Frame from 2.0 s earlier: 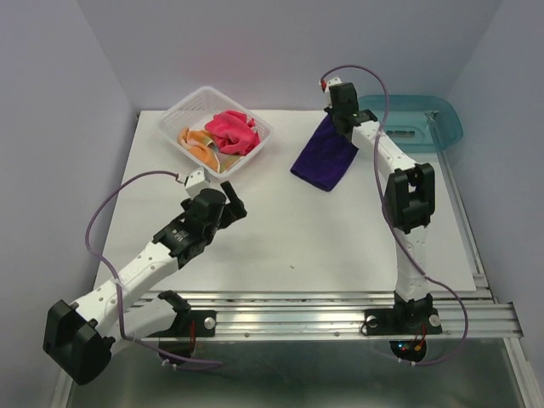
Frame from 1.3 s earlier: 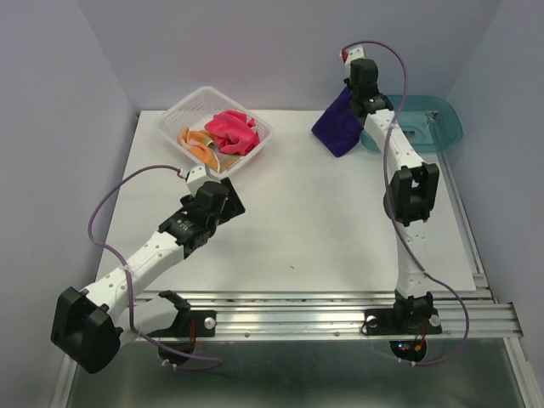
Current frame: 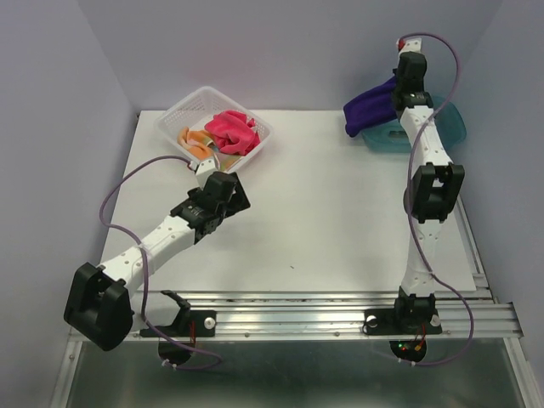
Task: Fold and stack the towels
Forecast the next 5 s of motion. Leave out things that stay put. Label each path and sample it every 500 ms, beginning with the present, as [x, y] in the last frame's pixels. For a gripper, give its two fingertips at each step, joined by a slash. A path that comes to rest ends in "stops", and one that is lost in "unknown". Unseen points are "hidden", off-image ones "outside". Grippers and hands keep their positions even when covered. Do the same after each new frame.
purple towel: [375, 107] [377, 115] [387, 114] [393, 119] [400, 123] [408, 125] stops
robot's left gripper: [217, 209]/[243, 199] [217, 208]/[244, 199] [218, 208]/[245, 199] [218, 209]/[245, 200] [218, 209]/[245, 200] [219, 207]/[246, 198] [219, 204]/[245, 195] [205, 171]/[232, 159] [213, 135]/[238, 128] [242, 144]/[245, 143] [240, 119]/[240, 119]
robot's right gripper: [419, 86]/[419, 86] [419, 106]/[419, 106] [429, 108]/[429, 108] [432, 116]/[433, 116] [438, 115]/[439, 115] [430, 116]/[456, 115] [422, 112]/[449, 114] [360, 103]/[387, 102] [378, 139]/[403, 152] [379, 167]/[404, 181] [379, 166]/[404, 180]

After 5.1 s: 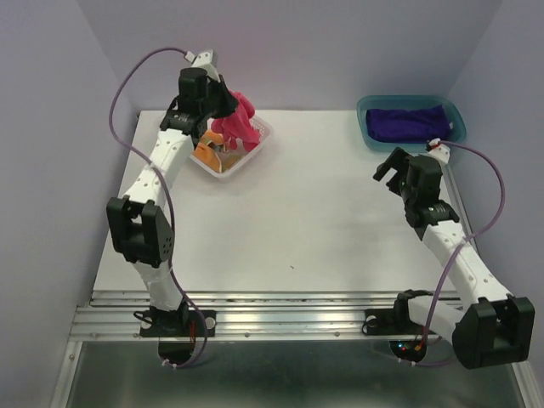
pink towel: [235, 121] [276, 129] [291, 180] [293, 230] [293, 230] [293, 230] [293, 230] [293, 230] [294, 226] [298, 216] [307, 196]
robot's left gripper: [238, 102]/[238, 102] [280, 90]/[280, 90] [298, 171]/[304, 174] [242, 197]/[266, 193] [281, 260]/[305, 268] [310, 256]/[336, 270] [316, 262]/[336, 277] [314, 267]/[331, 279] [313, 267]/[313, 267] [285, 222]/[285, 222] [258, 177]/[258, 177]
robot's right gripper: [381, 166]/[405, 180] [386, 168]/[411, 182] [392, 174]/[417, 189] [368, 190]/[392, 202] [344, 237]/[369, 244] [347, 243]/[362, 248] [354, 239]/[354, 240] [356, 240]/[356, 240] [359, 236]/[359, 236] [363, 203]/[363, 203] [386, 138]/[386, 138]

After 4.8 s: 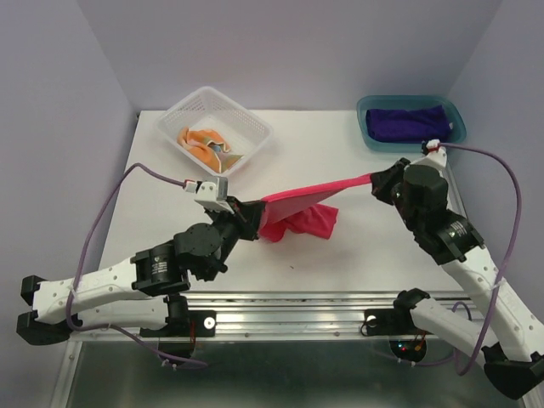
pink towel: [304, 208] [309, 183] [340, 196] [335, 201] [320, 194] [309, 185] [314, 188] [323, 194] [333, 200] [321, 199] [312, 189]
robot's left gripper: [263, 200]/[263, 200] [250, 156]/[250, 156] [257, 158]/[257, 158] [256, 165]/[256, 165] [255, 149]/[255, 149] [260, 105]/[260, 105] [261, 92]/[261, 92] [237, 102]/[237, 102] [237, 133]/[237, 133] [268, 95]/[268, 95] [273, 111]/[273, 111]
robot's right gripper: [375, 173]/[375, 173] [406, 113]/[406, 113] [458, 104]/[458, 104] [460, 114]/[460, 114] [438, 109]/[438, 109] [388, 84]/[388, 84] [376, 74]/[376, 74] [423, 65]/[423, 65] [449, 94]/[449, 94] [392, 91]/[392, 91] [368, 110]/[368, 110]

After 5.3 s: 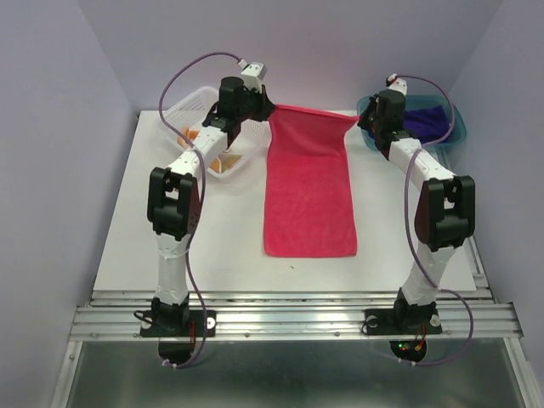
pink towel: [309, 184] [310, 193] [310, 203] [310, 210] [310, 212] stops
robot's left gripper: [273, 107]/[273, 107] [273, 124]/[273, 124] [274, 151]/[274, 151] [272, 173]/[272, 173] [269, 192]/[269, 192] [273, 213]/[273, 213] [275, 224]/[275, 224] [272, 223]/[272, 223] [274, 235]/[274, 235] [263, 237]/[280, 239] [275, 233]/[296, 237]
robot's right gripper: [364, 115]/[364, 115] [372, 114]/[372, 114] [369, 145]/[369, 145] [368, 173]/[368, 173] [367, 188]/[367, 188] [362, 212]/[362, 212] [359, 228]/[359, 228] [360, 225]/[360, 225] [355, 242]/[355, 242] [349, 243]/[356, 247] [341, 230]/[360, 240]

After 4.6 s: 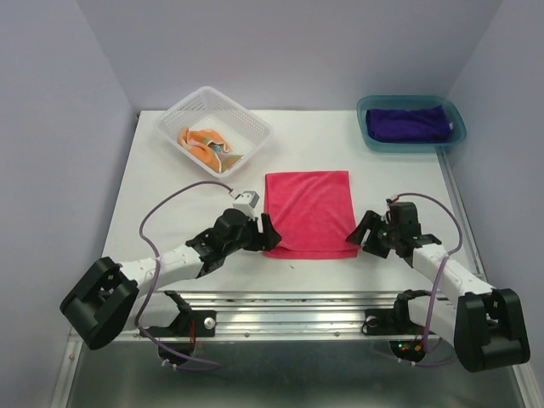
pink towel: [309, 215] [309, 215] [307, 218] [309, 228] [310, 233] stops
robot's left gripper: [261, 235]/[281, 237] [283, 235]/[304, 241] [275, 250]/[295, 254] [271, 265]/[295, 270] [246, 208]/[273, 205] [247, 198]/[270, 196] [255, 196]/[268, 196] [265, 196]/[265, 196] [264, 195]/[264, 195] [260, 190]/[260, 190] [261, 198]/[261, 198]
robot's right gripper: [345, 239]/[361, 248] [337, 229]/[356, 238] [329, 239]/[349, 248] [336, 253]/[356, 263] [338, 199]/[360, 211] [339, 184]/[362, 195] [337, 190]/[361, 201] [338, 186]/[357, 193] [340, 188]/[346, 190] [344, 189]/[344, 189] [344, 185]/[344, 185]

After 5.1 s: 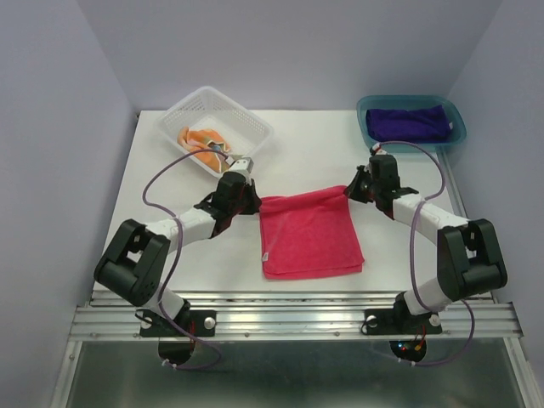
pink towel: [310, 235] [311, 242] [311, 247] stops
robot's left gripper: [260, 202]/[260, 202] [267, 225]/[267, 225] [265, 242]/[265, 242] [264, 248]/[264, 248] [264, 258]/[264, 258] [265, 267]/[265, 267] [255, 271]/[271, 270] [252, 247]/[276, 247] [249, 243]/[274, 243] [248, 241]/[273, 241] [243, 239]/[269, 238]
robot's right gripper: [346, 191]/[346, 191] [353, 207]/[353, 207] [358, 228]/[358, 228] [360, 234]/[360, 234] [360, 241]/[360, 241] [360, 257]/[360, 257] [357, 253]/[370, 267] [349, 237]/[371, 252] [347, 248]/[367, 257] [346, 248]/[353, 250] [347, 235]/[347, 235]

